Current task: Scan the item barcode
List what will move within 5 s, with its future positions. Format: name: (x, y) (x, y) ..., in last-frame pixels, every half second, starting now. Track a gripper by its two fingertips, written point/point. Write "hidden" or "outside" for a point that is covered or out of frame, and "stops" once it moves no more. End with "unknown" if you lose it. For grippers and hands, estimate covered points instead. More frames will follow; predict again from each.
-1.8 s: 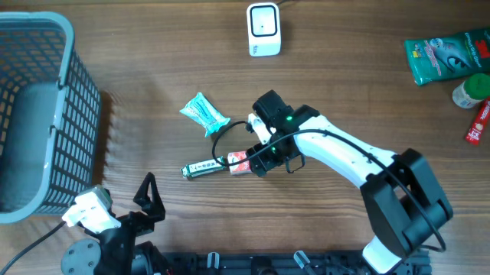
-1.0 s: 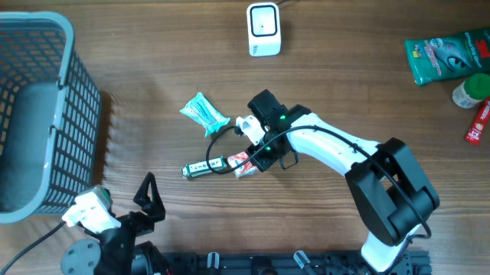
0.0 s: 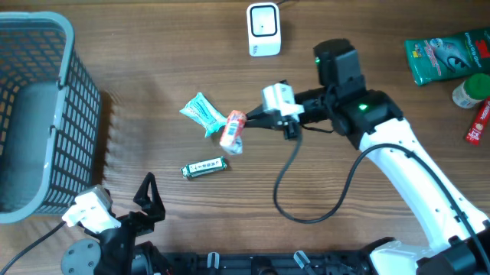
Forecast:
small pink and white packet: (233, 132) (229, 72) (259, 60) (256, 63) (256, 65) (258, 66) (264, 63) (269, 60) (271, 22) (273, 8) hidden
robot's right gripper: (241, 123)/(240, 122) (246, 61)/(251, 62) (262, 42)/(265, 49) (254, 50)/(273, 57) (257, 46)/(272, 54) (256, 57)/(271, 65) (262, 69)/(263, 70) (282, 61)/(283, 61) (287, 0)/(288, 0) (286, 10)/(287, 10) (357, 50)/(358, 50)

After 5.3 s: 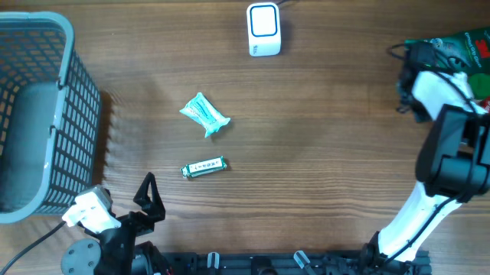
light teal wipes packet: (204, 115) hidden hidden hidden hidden (257, 87) (257, 55) (258, 23) (287, 19) (357, 60) (417, 111)
robot's right gripper: (438, 109)/(438, 110) (381, 38)/(402, 64) (207, 122)/(229, 96) (192, 127)/(203, 107) (220, 118)/(222, 116) (245, 92)/(246, 96) (242, 63)/(244, 64) (259, 5)/(263, 5) outside (366, 42)/(370, 45) (448, 115)/(451, 122)

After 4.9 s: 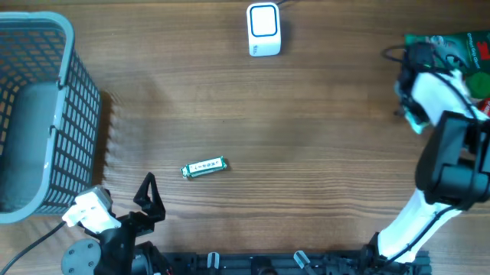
light teal wipes packet: (412, 109) (438, 117) (453, 122) stops
slim green and white pack: (204, 167) (204, 167) (204, 167) (204, 167) (204, 167) (204, 142) (236, 110) (239, 107) (240, 107) (223, 106) (205, 103)
robot's right gripper: (431, 110)/(433, 113) (362, 54)/(382, 81) (229, 135)/(248, 111) (203, 180)/(192, 144) (200, 177)/(191, 145) (202, 145)/(203, 135) (235, 111)/(253, 82) (231, 114)/(252, 92) (230, 107)/(244, 92) (235, 104)/(242, 99) (228, 102)/(237, 92)

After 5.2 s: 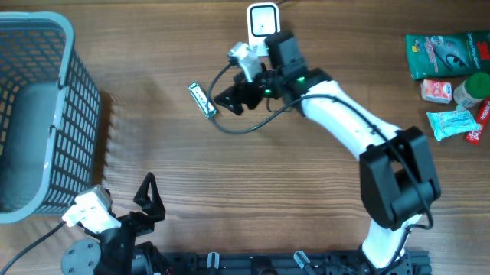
slim green and white pack: (202, 100) (201, 99) (206, 99) (228, 107) (246, 116) (239, 123) (234, 113) (246, 79) hidden (268, 10) (274, 17)
robot's right gripper: (213, 97)/(232, 76) (192, 94)/(212, 75) (198, 98)/(207, 91) (232, 115)/(257, 97) (236, 119)/(253, 107) (228, 122)/(235, 117) (232, 106)/(234, 106) (242, 91)/(244, 89) outside (258, 10)/(261, 7) (260, 15)/(263, 12)

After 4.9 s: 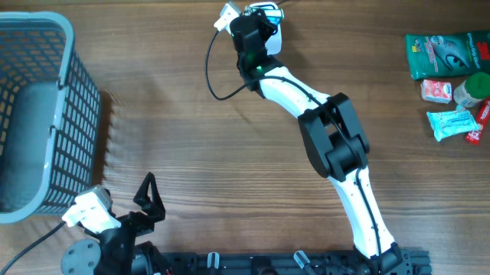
slim green and white pack: (264, 13) (346, 48) (448, 106) (476, 128) (485, 142) (488, 147) (488, 147) (488, 147) hidden hidden (488, 147)
robot's right gripper: (258, 15)/(260, 11) (354, 60)/(358, 58) (467, 108)/(472, 111) outside outside outside (443, 48)/outside (409, 3)/(468, 5) (371, 82)/(427, 72) (366, 134)/(417, 127) (355, 140)/(399, 136)

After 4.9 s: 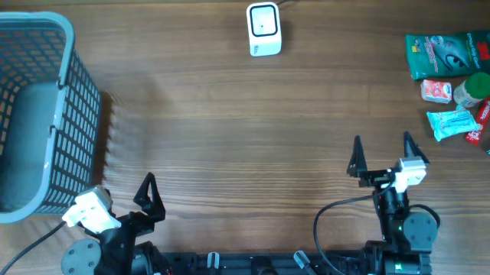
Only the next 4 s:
robot's left gripper: (110, 189)/(149, 176) (110, 189)/(149, 176) (110, 189)/(149, 176) (110, 189)/(149, 176) (127, 142)/(166, 142) (134, 142)/(173, 146) (141, 144)/(179, 149) stops
robot's right gripper: (358, 137)/(404, 133) (344, 143)/(387, 136) stops

